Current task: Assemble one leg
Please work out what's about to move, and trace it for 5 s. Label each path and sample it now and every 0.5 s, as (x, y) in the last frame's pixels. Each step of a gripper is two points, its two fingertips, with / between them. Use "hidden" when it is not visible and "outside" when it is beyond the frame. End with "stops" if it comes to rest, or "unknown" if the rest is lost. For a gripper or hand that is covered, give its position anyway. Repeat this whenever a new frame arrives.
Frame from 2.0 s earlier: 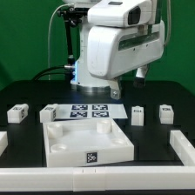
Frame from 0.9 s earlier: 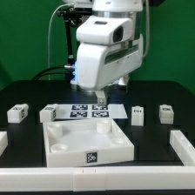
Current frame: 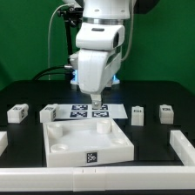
white square tabletop: (86, 142) (86, 142) (86, 142) (86, 142) (86, 142) (83, 142) (82, 142) (99, 145) (118, 147) (137, 151) (142, 150)
gripper: (97, 106)/(102, 95) (85, 108)/(86, 97) (87, 112)/(84, 99) (84, 127)/(82, 112) (84, 130)/(82, 118) (83, 126)/(82, 124) (83, 126)/(82, 124) (94, 127)/(94, 125) (121, 132)/(120, 130) (135, 138)/(135, 135) (138, 137)/(136, 133)

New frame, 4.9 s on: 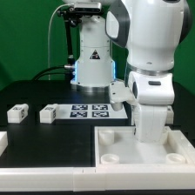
gripper: (138, 136)/(138, 134) (138, 143)/(135, 128) (141, 138)/(136, 121) (137, 113)/(134, 100) (134, 104)/(133, 92) (129, 103)/(144, 94) (145, 99)/(171, 97) (156, 100)/(182, 99) (154, 98)/(180, 98) (158, 100)/(184, 100) (154, 107)/(180, 107)

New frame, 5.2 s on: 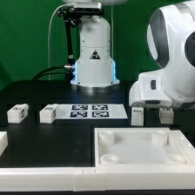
white table leg with tags: (166, 114) (166, 114) (165, 114) (165, 108) (165, 88) (168, 80) (170, 84) (170, 93) (170, 101) (167, 108) (168, 114)
gripper: (154, 109)/(180, 110) (154, 114)/(179, 114) (158, 115)/(173, 115) (161, 115)/(172, 115) (162, 83)/(174, 83) (162, 79)/(174, 79) (165, 80)/(178, 79) (164, 86)/(178, 85) (162, 94)/(177, 92) (158, 100)/(173, 98) (152, 105)/(168, 104)

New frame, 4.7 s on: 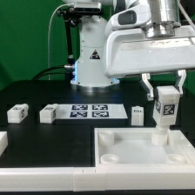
white table leg with tags: (166, 109) (170, 118) (183, 127) (181, 130) (179, 133) (179, 136) (178, 139) (176, 139) stops
gripper: (157, 100)/(173, 98) (164, 108)/(180, 106) (174, 115)/(191, 113) (169, 118)/(185, 117) (168, 121)/(185, 119) (169, 128)/(185, 126) (164, 129)/(193, 125) (160, 129)/outside (156, 113)/(193, 109) (152, 117)/(191, 112) (156, 120)/outside

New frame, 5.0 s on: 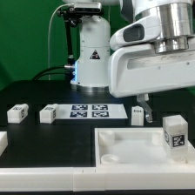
white table leg with tags: (176, 139) (176, 139) (176, 139) (181, 139) (178, 138) (177, 137) (177, 138) stops
gripper: (156, 120)/outside (162, 122)/outside (157, 136)/(193, 128) (171, 130)/(189, 126) (170, 130)/(189, 127) (171, 125)/(188, 127) (178, 125)/(190, 130) (162, 128)/outside (159, 134)/outside (162, 135)/(190, 129) (168, 134)/(184, 130)

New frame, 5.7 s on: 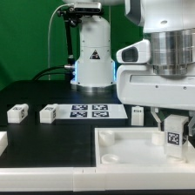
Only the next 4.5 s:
gripper: (168, 132)/(185, 134) (172, 130)/(186, 136) (162, 130)/outside (158, 135)/outside (159, 136)/(193, 129) (167, 134)/(187, 130) (168, 133)/(186, 132) (170, 132)/(185, 135) (168, 131)/(187, 136) (156, 135)/outside

